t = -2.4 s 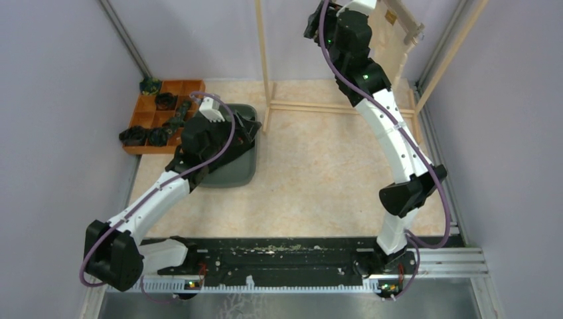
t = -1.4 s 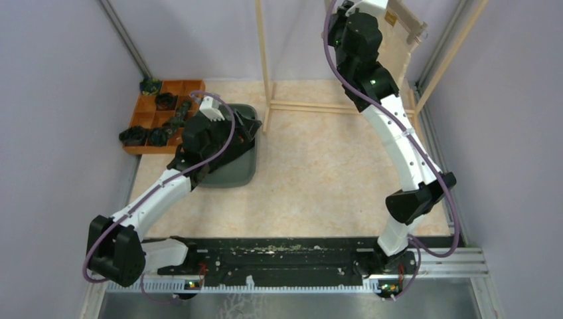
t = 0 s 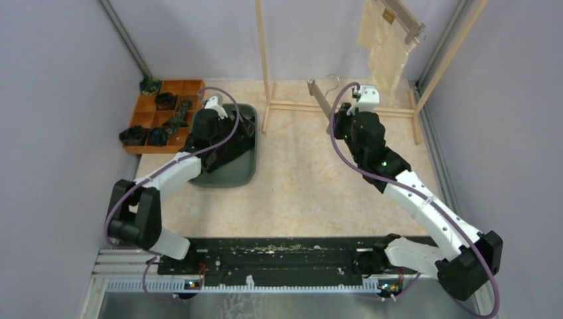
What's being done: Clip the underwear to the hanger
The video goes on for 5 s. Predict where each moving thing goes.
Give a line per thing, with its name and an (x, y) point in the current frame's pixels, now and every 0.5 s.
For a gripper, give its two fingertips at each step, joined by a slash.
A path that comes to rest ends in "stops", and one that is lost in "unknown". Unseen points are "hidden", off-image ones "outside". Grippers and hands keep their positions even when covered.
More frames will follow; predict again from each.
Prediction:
black underwear: (229, 145) (229, 145) (229, 144) (228, 137) (230, 113) (261, 134) (290, 144) (296, 150) (298, 151) (294, 152) (292, 152)
wooden clip hanger: (325, 104) (330, 110) (329, 117) (327, 122) (330, 126) (340, 131) (346, 138) (351, 140) (354, 141) stops
robot's left gripper: (238, 130)/(254, 125) (231, 141)/(247, 134) (222, 145)/(238, 138) (227, 142)/(227, 142) (222, 105)/(222, 105) (259, 129)/(259, 129) (281, 138)/(281, 138) (295, 133)/(295, 133) (293, 134)/(293, 134) (291, 137)/(294, 134) (275, 136)/(293, 125)
robot's right gripper: (333, 115)/(335, 115) (342, 125)/(344, 125) (340, 130)/(342, 130) (339, 134)/(341, 134) (340, 139)/(343, 139) (351, 144)/(353, 145) (356, 155)/(358, 156) (360, 157)/(362, 158) stops

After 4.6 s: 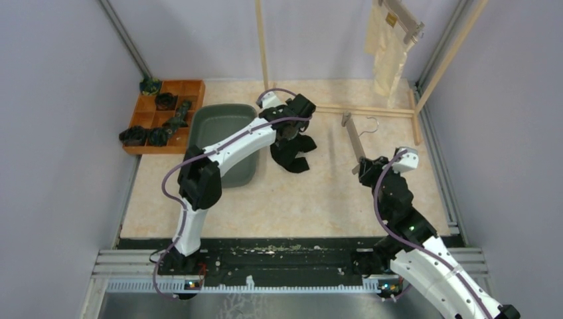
black underwear: (292, 152) (292, 152) (293, 148) (293, 147) (293, 147) (292, 147) (286, 149) (284, 138) (293, 110) (299, 145) (302, 149)
robot's left gripper: (281, 137)/(298, 122) (279, 138)/(297, 129) (273, 168)/(291, 161) (268, 169)/(286, 162) (270, 166)/(282, 163) (278, 159)/(278, 159) (278, 133)/(278, 133) (274, 120)/(274, 120) (272, 84)/(272, 84) (298, 151)/(298, 151) (293, 154)/(311, 160)

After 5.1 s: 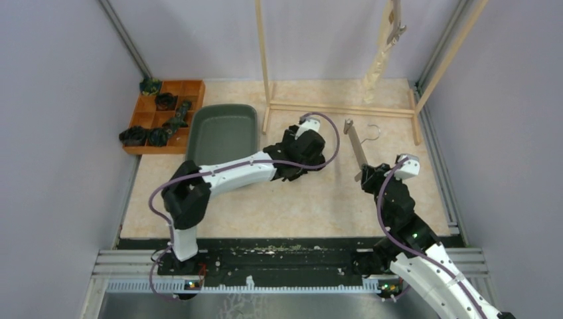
black underwear: (303, 151) (303, 151) (303, 151) (303, 151) (302, 150) (301, 145) (300, 131) (296, 120) (292, 111) (288, 109) (282, 106)
robot's left gripper: (291, 151)/(312, 158) (281, 174)/(301, 179) (282, 167)/(300, 170) (284, 167)/(300, 169) (292, 167)/(294, 167) (293, 138)/(293, 138) (294, 98)/(294, 98) (280, 88)/(280, 88) (283, 85)/(283, 85) (280, 101)/(280, 101) (272, 81)/(272, 81)

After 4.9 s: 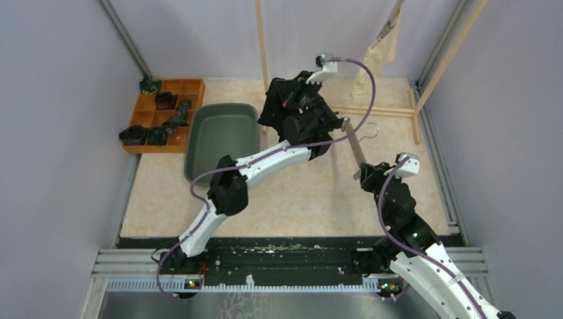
black underwear: (285, 108) (278, 106) (294, 120) (305, 134) (324, 139) (322, 129) (304, 132) (301, 130) (290, 119) (293, 119) (302, 128)
wooden clip hanger: (356, 147) (356, 147) (359, 148) (363, 150) (368, 152) (371, 151) (369, 149) (366, 149) stops
robot's left gripper: (276, 80)/(276, 80) (266, 85)/(266, 85) (293, 96)/(293, 96) (302, 104)/(302, 104) (323, 110)/(323, 110) (317, 71)/(317, 71) (305, 97)/(305, 97) (296, 96)/(296, 96) (282, 81)/(282, 81) (284, 88)/(284, 88) (301, 88)/(301, 88)
robot's right gripper: (365, 164)/(367, 164) (365, 164)/(367, 165) (366, 165)/(368, 166) (373, 167)/(375, 167) (374, 168)/(376, 169) (382, 170)/(385, 170) (379, 169)/(381, 170) (376, 167)/(378, 168) stops

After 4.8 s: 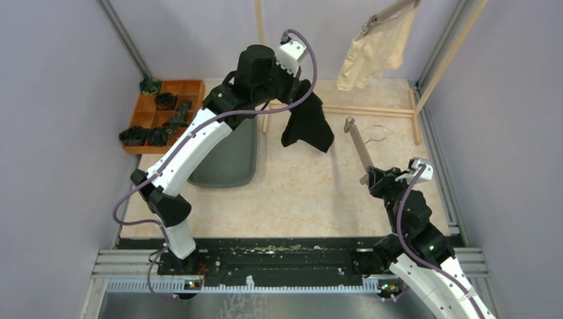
black underwear: (307, 122) (297, 135) (298, 141) (299, 147) (299, 152) stops
wooden clip hanger: (362, 149) (362, 149) (362, 149) (362, 150) (362, 150) (360, 151) (359, 152) (359, 152) (359, 152) (357, 152) (348, 152)
robot's left gripper: (300, 84)/(300, 84) (294, 95)/(294, 95) (284, 90)/(284, 90) (285, 115)/(304, 126) (268, 107)/(292, 113) (273, 152)/(294, 154) (276, 161)/(296, 162) (276, 164)/(293, 163) (278, 166)/(288, 165) (281, 164)/(281, 164) (291, 158)/(291, 158)
robot's right gripper: (372, 167)/(374, 168) (372, 167)/(374, 167) (371, 168)/(373, 169) (372, 168)/(374, 169) (372, 168)/(374, 169) (370, 168)/(372, 169) (369, 169)/(371, 169) (369, 169)/(371, 169) (369, 169)/(371, 169) (369, 169)/(371, 169) (358, 166)/(360, 167)

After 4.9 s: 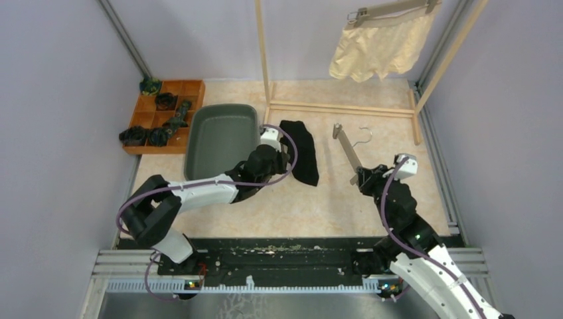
black underwear: (300, 152) (301, 155) (301, 152) (291, 149) (278, 146) (282, 150) (284, 155) (285, 156) stops
wooden clip hanger: (350, 152) (337, 152) (354, 148) (364, 146) (365, 147) (370, 147) stops
robot's left gripper: (288, 156)/(288, 156) (297, 161)/(297, 161) (307, 140)/(307, 140) (285, 125)/(285, 125) (282, 130)/(282, 130) (294, 180)/(294, 180) (302, 183)/(310, 191) (292, 172)/(310, 183) (292, 174)/(310, 183) (289, 165)/(307, 168) (288, 166)/(304, 168)
robot's right gripper: (361, 167)/(363, 168) (347, 163)/(349, 164) (363, 162)/(365, 163) (373, 164)/(375, 165) (369, 165)/(371, 166) (379, 165)/(381, 166) stops

